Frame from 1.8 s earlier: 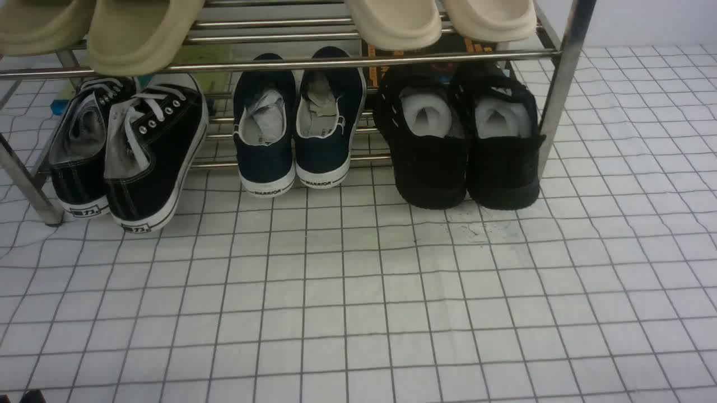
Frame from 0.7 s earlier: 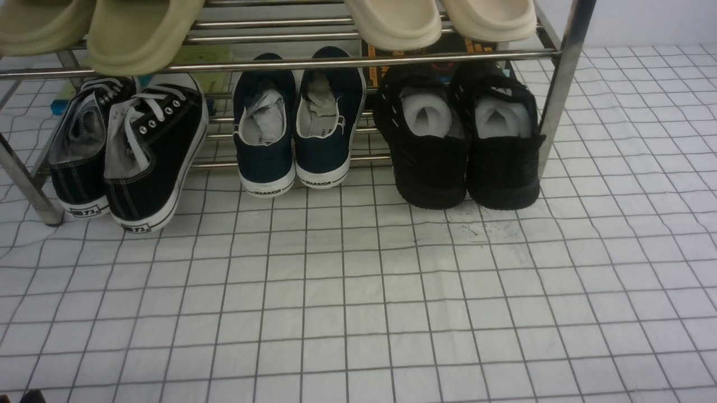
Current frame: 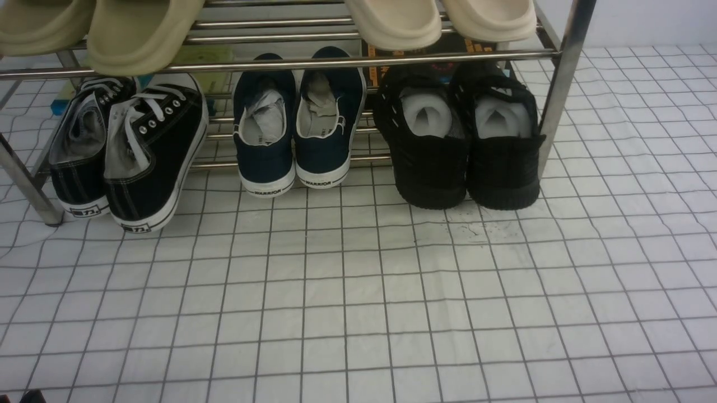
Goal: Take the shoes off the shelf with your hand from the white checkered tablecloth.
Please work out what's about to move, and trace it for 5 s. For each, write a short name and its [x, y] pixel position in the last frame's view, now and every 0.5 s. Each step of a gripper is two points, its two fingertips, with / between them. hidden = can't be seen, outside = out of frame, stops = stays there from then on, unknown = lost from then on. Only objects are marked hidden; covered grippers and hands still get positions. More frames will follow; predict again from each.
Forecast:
black knit sneaker: [422, 137] [422, 137] [422, 137] [422, 137] [422, 137] [422, 137] [412, 217] [410, 272] [432, 232] [411, 251] [397, 279]
robot's right gripper: outside outside [694, 292]/[695, 292] [461, 156]/[485, 145] [396, 134]/[429, 117] [405, 153]/[414, 148] [415, 147]/[416, 146] [393, 272]/[395, 271] [412, 223]/[414, 221] [382, 254]/[384, 252] [364, 279]/[389, 264]

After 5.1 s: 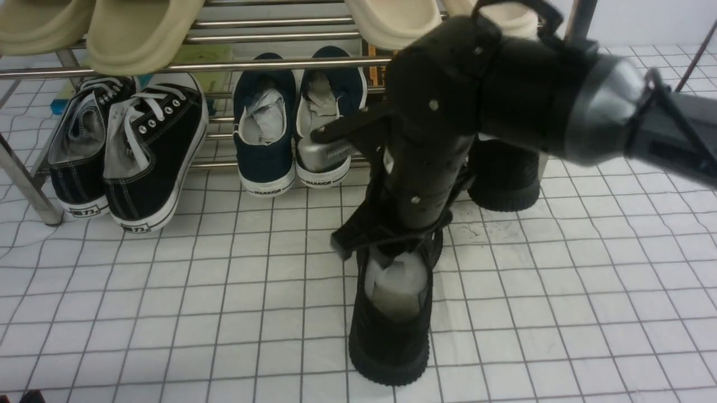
black knit sneaker: [499, 135] [499, 135] [499, 135] [520, 131] [593, 272] [560, 273] [532, 269] [506, 270] [488, 271] [481, 272] [479, 272]
robot's right gripper: [378, 262]/[404, 247] [475, 128]/[483, 124] [458, 151]/[489, 138] [520, 144]/[522, 143] [569, 264]/[571, 263] [537, 265]/[540, 265] [510, 268]/[512, 268] [485, 269]/[488, 269] [425, 283]/[441, 281] [485, 225]/[506, 218] [691, 210]/[691, 210]

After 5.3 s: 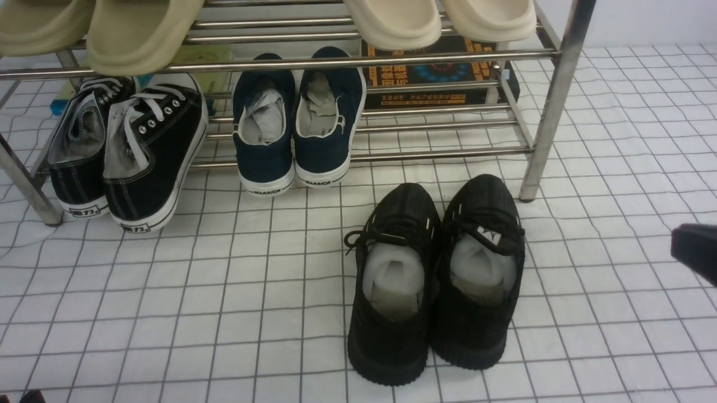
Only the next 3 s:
robot's right gripper: [676, 240]/[676, 239] [658, 287]/[660, 286] [655, 308]/[657, 307] outside outside stops

